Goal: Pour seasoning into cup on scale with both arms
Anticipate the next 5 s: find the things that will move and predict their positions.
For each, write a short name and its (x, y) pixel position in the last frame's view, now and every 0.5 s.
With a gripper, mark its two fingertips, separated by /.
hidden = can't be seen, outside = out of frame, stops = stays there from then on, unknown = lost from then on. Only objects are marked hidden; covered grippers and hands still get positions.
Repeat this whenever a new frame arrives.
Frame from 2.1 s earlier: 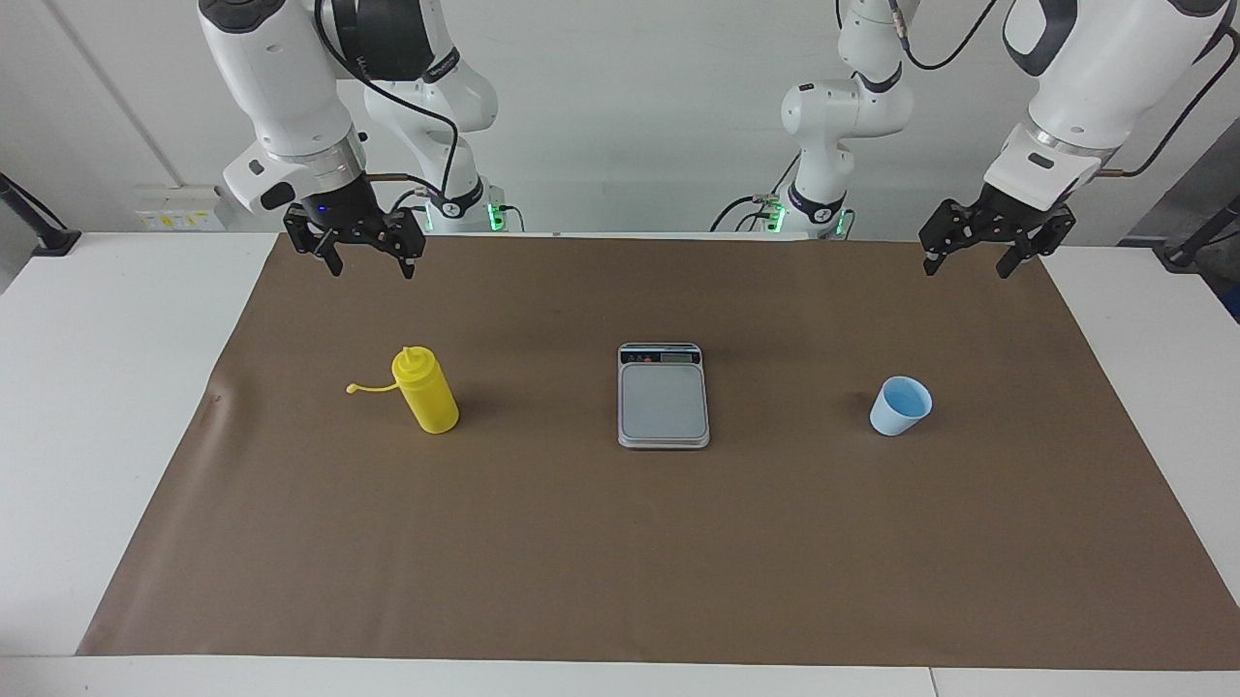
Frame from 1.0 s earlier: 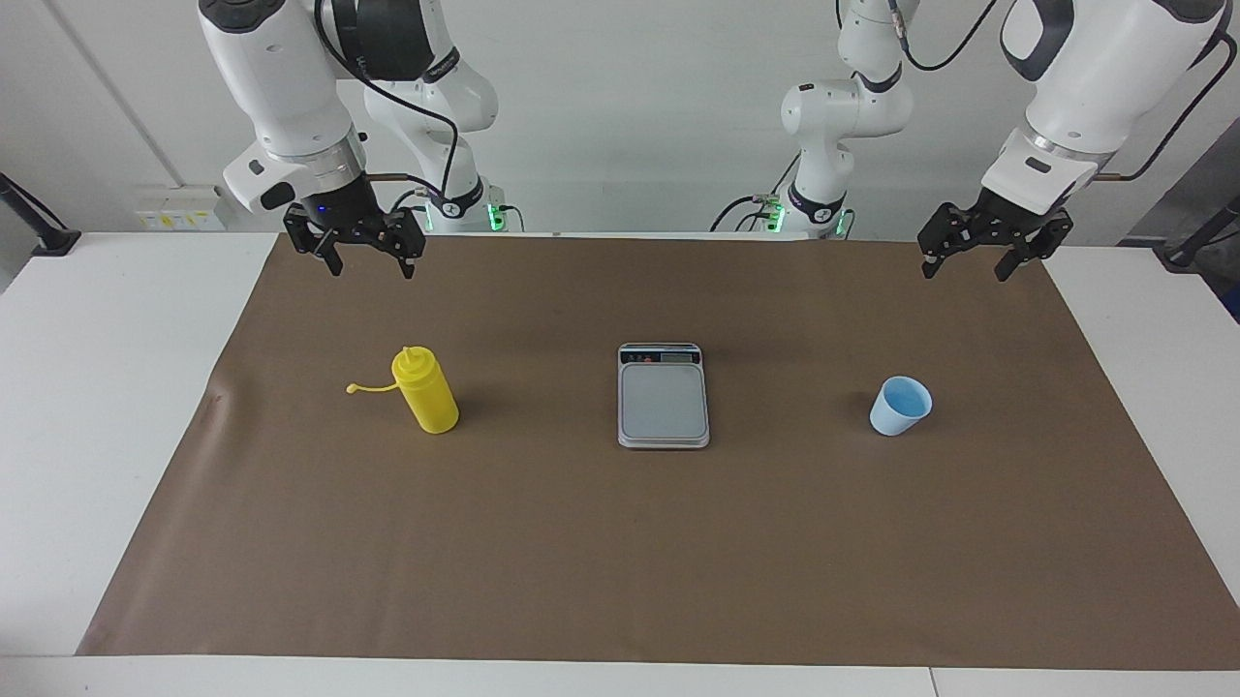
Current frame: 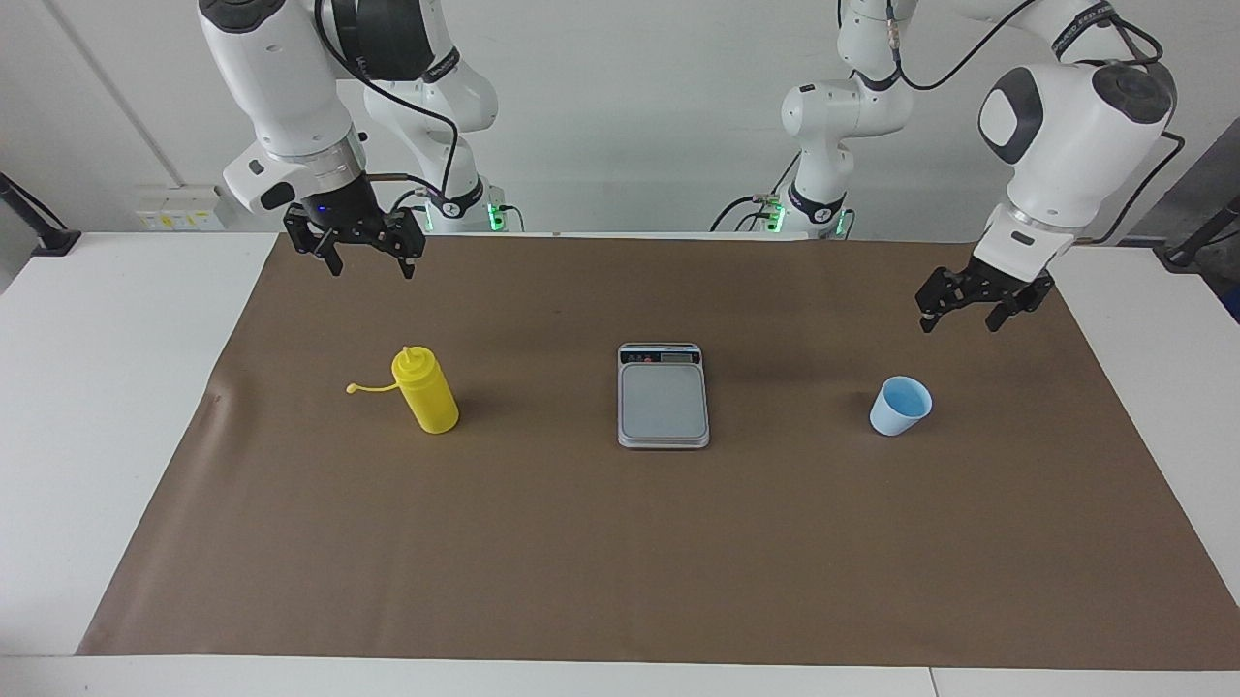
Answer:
light blue cup: (901, 405) (901, 405) (901, 405) (901, 405) (905, 406) (925, 395) (892, 377) (755, 370) (710, 383) (680, 390) (668, 387)
robot's left gripper: (925, 362)/(982, 359) (919, 391)/(972, 385) (908, 398)/(958, 391) (907, 405)/(940, 399) (927, 405)/(929, 405) (950, 385)/(952, 385) (850, 372)/(853, 372) (774, 370)/(776, 369) (714, 392)/(716, 392) (692, 387)/(693, 386) (688, 387)/(690, 387)

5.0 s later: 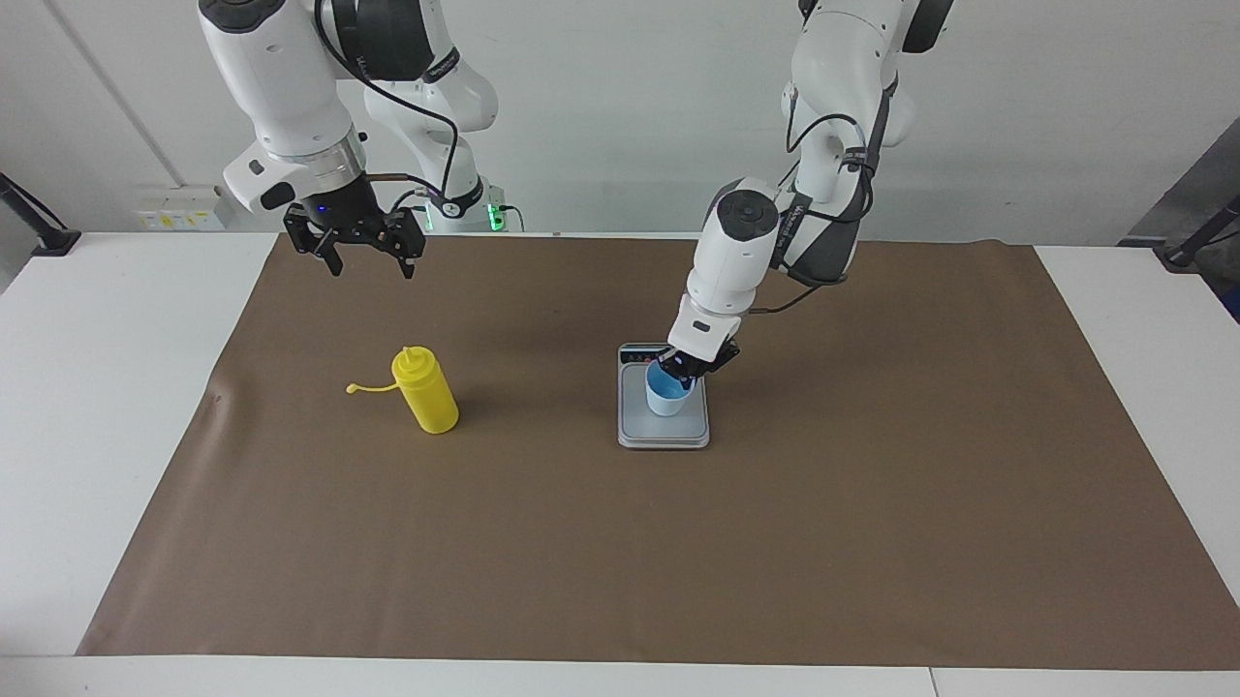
robot's left gripper: (688, 387)/(690, 387) (677, 390)/(702, 384) (740, 372)/(793, 360) (820, 354)/(877, 347) (884, 332)/(944, 332) (913, 317)/(976, 316) (934, 285)/(1000, 283) (938, 268)/(1006, 267) stops
robot's right gripper: (341, 271)/(407, 274) (338, 271)/(405, 274) (330, 272)/(396, 276) (334, 295)/(397, 279) (324, 338)/(379, 303) (336, 365)/(377, 322) (369, 387)/(404, 341) (402, 403)/(434, 356) (418, 417)/(448, 372) (433, 414)/(452, 384) (445, 410)/(461, 384)

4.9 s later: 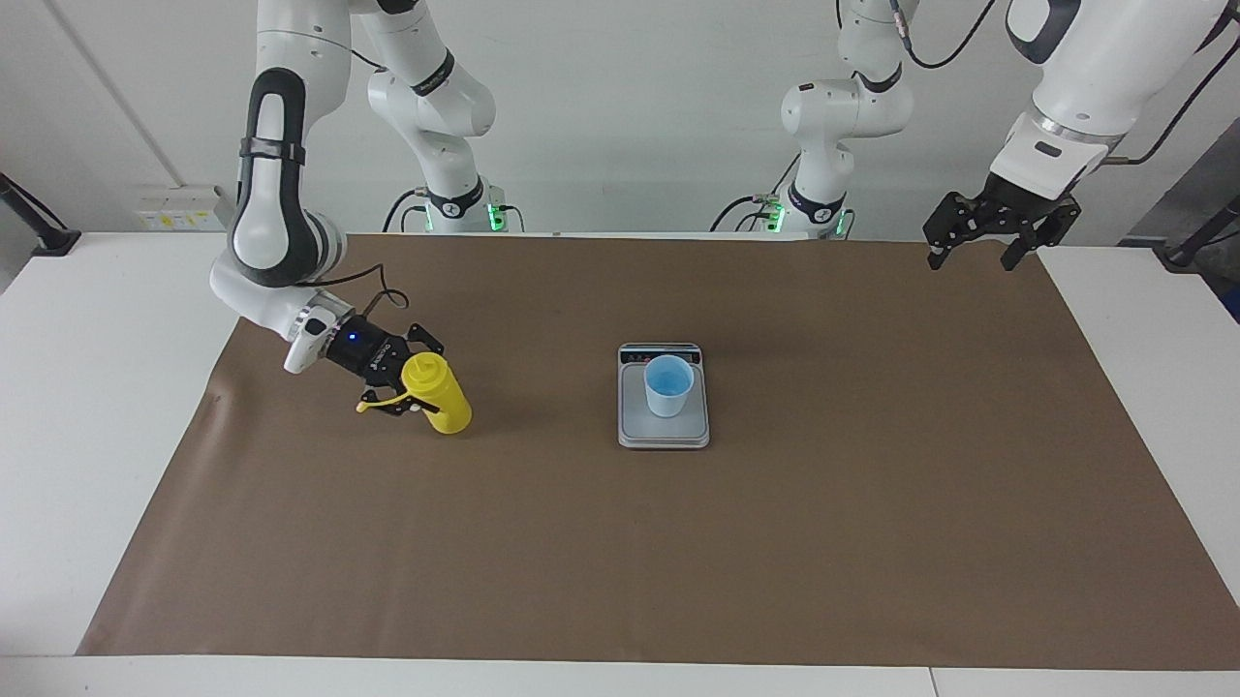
yellow squeeze bottle: (436, 393) (463, 381) (462, 378) (516, 379) (549, 378) (564, 382) (574, 380) (581, 376) stops
robot's right gripper: (441, 412)/(457, 386) (469, 401)/(486, 375) (476, 405)/(495, 380) (522, 398)/(542, 375) (547, 399)/(561, 379) (569, 404)/(572, 387) (577, 397)/(573, 381) (594, 395)/(587, 381) stops

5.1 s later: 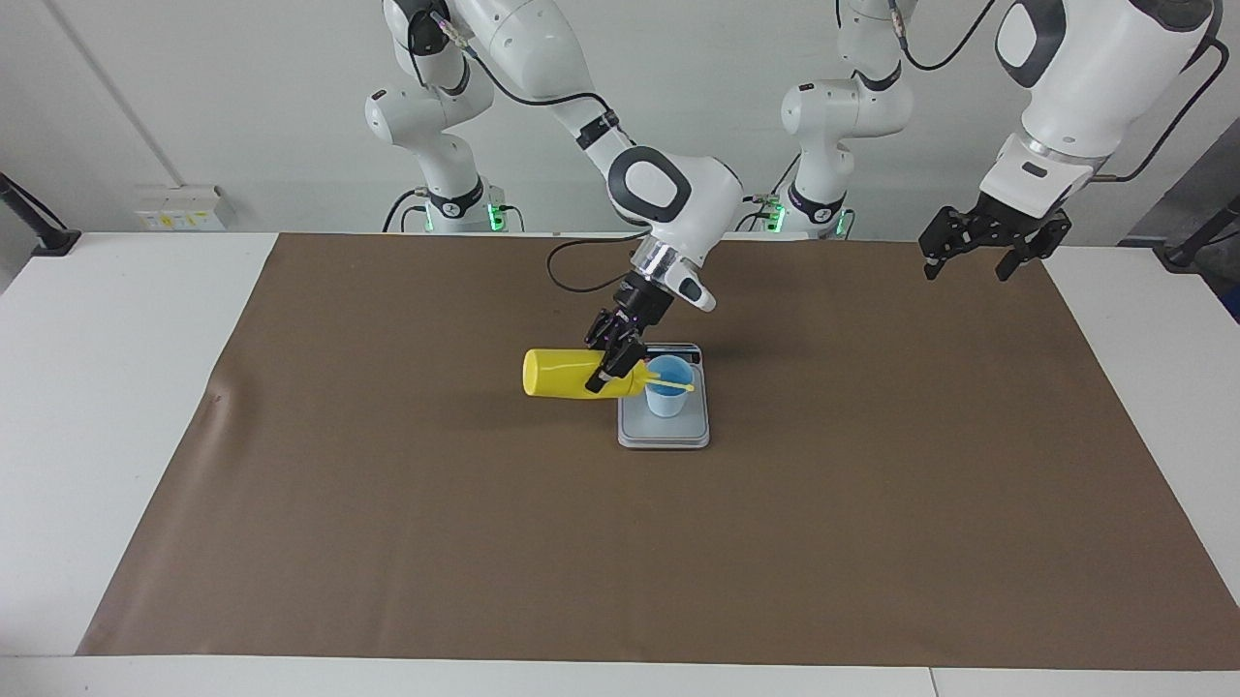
yellow squeeze bottle: (583, 374) (577, 362) (575, 352) (553, 343) (499, 339) (470, 343) (451, 348) (425, 361) stops
robot's right gripper: (592, 391)/(585, 378) (577, 378)/(581, 363) (575, 365)/(586, 349) (551, 364)/(568, 343) (495, 362)/(513, 335) (459, 361)/(477, 334) (442, 375)/(458, 350) (423, 379)/(439, 356) (428, 384)/(444, 361) (418, 390)/(445, 350) (399, 386)/(422, 344)

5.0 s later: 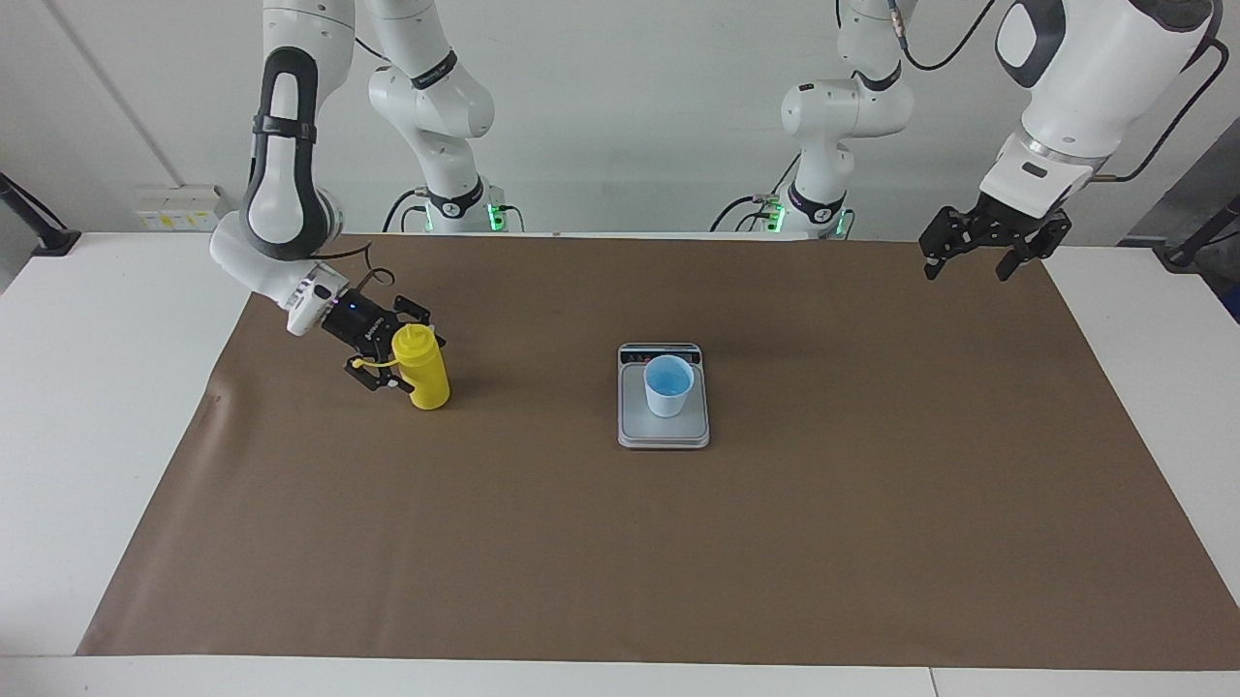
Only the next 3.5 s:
robot's right gripper: (402, 385)/(425, 344) (350, 387)/(379, 346) (340, 350)/(382, 311) (358, 321)/(414, 293) (358, 303)/(423, 289) (333, 286)/(405, 279) (346, 278)/(415, 277) (347, 276)/(415, 276)

